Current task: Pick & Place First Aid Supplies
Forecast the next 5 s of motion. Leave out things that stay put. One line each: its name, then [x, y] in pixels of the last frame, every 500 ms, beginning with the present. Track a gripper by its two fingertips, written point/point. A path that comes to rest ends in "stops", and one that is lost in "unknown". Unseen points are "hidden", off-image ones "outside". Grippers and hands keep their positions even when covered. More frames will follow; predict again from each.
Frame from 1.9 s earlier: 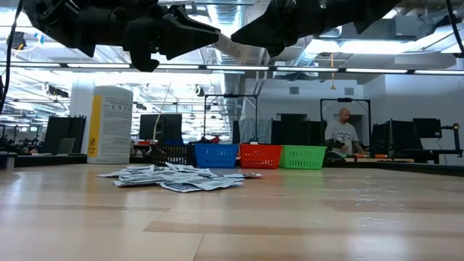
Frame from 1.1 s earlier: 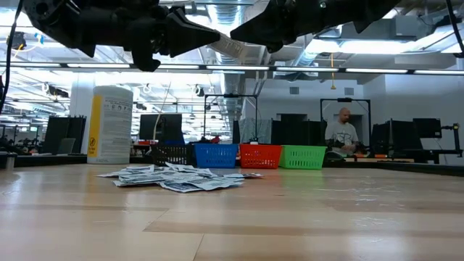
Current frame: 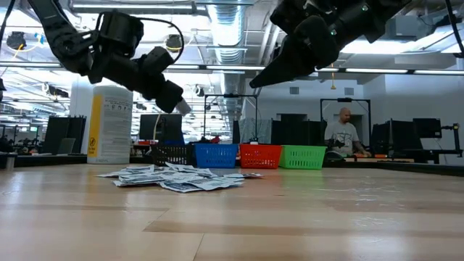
white first aid packet: [181, 106] [183, 116] hidden hidden hidden hidden hidden hidden hidden hidden hidden
white first aid packet: [243, 175] [243, 175] [243, 175] [242, 175] [239, 175] [237, 173] [236, 173] [240, 132] [245, 80] [250, 29] [249, 15]
robot's left gripper: [182, 99]/[182, 99] [184, 100]/[185, 101] [177, 102]/[182, 104] [197, 102]/[198, 101] [200, 92]/[200, 90] [201, 90]/[200, 88] [201, 90]/[200, 87] [201, 88]/[200, 85] [206, 73]/[205, 73] [211, 46]/[207, 50] [223, 34]/[217, 38]
robot's right gripper: [255, 84]/[252, 86] [254, 84]/[252, 86] [257, 88]/[255, 89] [252, 154]/[248, 151] [256, 184]/[251, 179] [265, 200]/[263, 199] [263, 197]/[263, 197] [279, 167]/[279, 167] [282, 115]/[282, 115] [267, 38]/[267, 38] [254, 5]/[254, 5]

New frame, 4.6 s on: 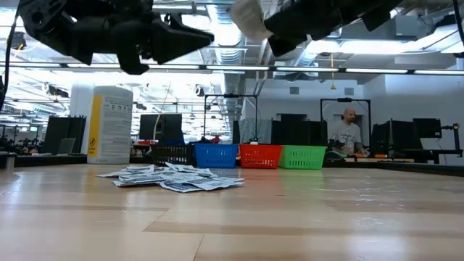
white first aid packet: [251, 19] [249, 14] [247, 9] [247, 8] [246, 10] [235, 9] hidden hidden [199, 9] [237, 65] [217, 98]
robot's left gripper: [213, 37]/[209, 41] [231, 39]/[225, 43] [243, 23]/[238, 26] [240, 3]/[235, 6] outside [241, 8]/[241, 8] outside outside outside [236, 69]/[236, 69] [213, 93]/[213, 93]
robot's right gripper: [264, 29]/[264, 29] [254, 4]/[254, 4] [257, 4]/[257, 4] [254, 13]/[254, 13] [253, 13]/[253, 13] [264, 64]/[259, 67] [281, 100]/[278, 101] [282, 100]/[278, 101] [301, 132]/[296, 131] [310, 156]/[307, 153] [299, 148]/[299, 146]

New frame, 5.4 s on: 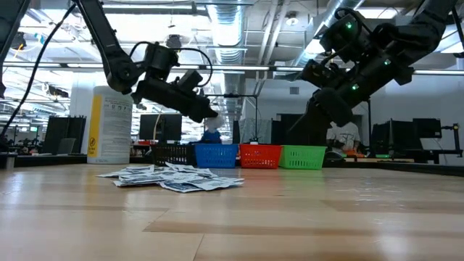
white first aid packet: [225, 179] [225, 179] [225, 179] [225, 179] [225, 179] [225, 179] [234, 178] [232, 176] [243, 127] [244, 90] [241, 90]
robot's left gripper: [215, 114]/[216, 114] [217, 117]/[221, 118] [207, 109]/[208, 107] [205, 104]/[205, 101] [205, 103]/[205, 99] [205, 103]/[205, 99] [205, 104]/[205, 100] [205, 103]/[205, 99] [204, 107]/[206, 99] [213, 91]/[215, 82] [234, 92]/[236, 82]
robot's right gripper: [288, 136]/[289, 135] [286, 133]/[286, 133] [271, 117]/[269, 117] [244, 123]/[238, 122] [220, 167]/[215, 164] [234, 193]/[229, 189] [246, 206]/[241, 203] [246, 205]/[245, 205] [250, 143]/[250, 143] [241, 91]/[241, 91] [239, 89]/[240, 88]

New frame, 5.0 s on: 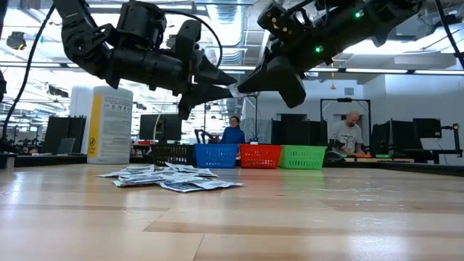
white first aid packet: [241, 90] [242, 91] [241, 90] [241, 92] [240, 94] [234, 102] [216, 114] hidden hidden hidden hidden
robot's left gripper: [234, 92]/[236, 82] [237, 86]/[238, 78] [237, 87]/[238, 79] [237, 84]/[237, 84] [236, 87]/[236, 86] [232, 92]/[232, 91] [210, 108]/[211, 107] [206, 112]/[207, 111] [205, 112]/[208, 111] [209, 116]/[212, 115] [193, 129]/[194, 128]
robot's right gripper: [239, 89]/[240, 88] [242, 92]/[242, 92] [240, 88]/[240, 87] [241, 90]/[241, 90] [248, 104]/[249, 100] [266, 129]/[266, 119] [266, 134]/[265, 126] [260, 135]/[261, 129] [260, 134]/[260, 129] [251, 126]/[252, 123] [212, 131]/[214, 130]

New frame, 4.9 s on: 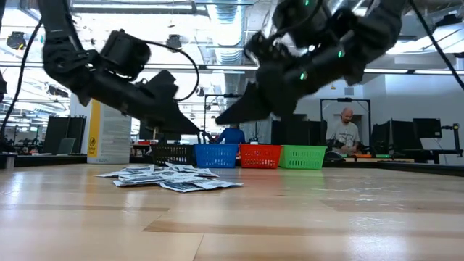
white first aid packet: [214, 184] [212, 183] [211, 183] [209, 182] [208, 180] [230, 163] [231, 138] [221, 122] [210, 107] [198, 92] [203, 106]
white first aid packet: [182, 186] [181, 186] [179, 186] [180, 185] [190, 184] [197, 186] stops
robot's left gripper: [196, 132]/[197, 131] [188, 121]/[188, 119] [186, 119]/[186, 116] [184, 104]/[183, 102] [182, 103]/[181, 100] [182, 103]/[181, 99] [182, 102]/[181, 98] [190, 94]/[189, 79] [192, 87]/[190, 71] [197, 89]/[197, 84] [201, 100]/[201, 99]
robot's right gripper: [217, 122]/[219, 121] [199, 163]/[200, 159] [210, 164]/[208, 160] [217, 209]/[216, 204] [220, 216]/[220, 216] [233, 153]/[233, 153] [235, 117]/[235, 117] [217, 92]/[217, 92] [205, 72]/[205, 72] [204, 67]/[204, 67] [234, 111]/[236, 104]

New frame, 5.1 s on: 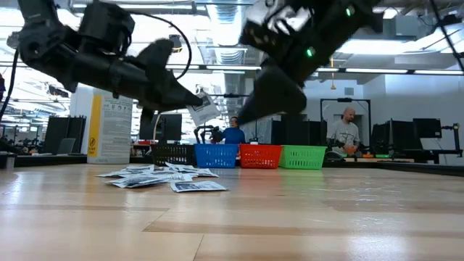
white first aid packet: [204, 109] [218, 107] hidden hidden hidden hidden hidden hidden hidden hidden hidden
white first aid packet: [181, 167] [181, 167] [181, 167] [181, 167] [181, 167] [181, 167] [181, 167] [182, 169] [187, 168] [204, 149] [206, 124]
robot's left gripper: [201, 104]/[201, 104] [213, 102]/[213, 102] [221, 121]/[222, 121] [210, 123]/[214, 121] [190, 129]/[192, 125] [188, 128]/[190, 124] [190, 122]/[193, 119] stops
robot's right gripper: [239, 122]/[242, 114] [254, 153]/[256, 145] [254, 157]/[255, 150] [229, 129]/[229, 125] [221, 111]/[223, 110] [220, 109]/[221, 109] [200, 145]/[202, 144] [196, 172]/[198, 169] [208, 185]/[208, 185] [209, 149]/[209, 149] [213, 121]/[213, 121]

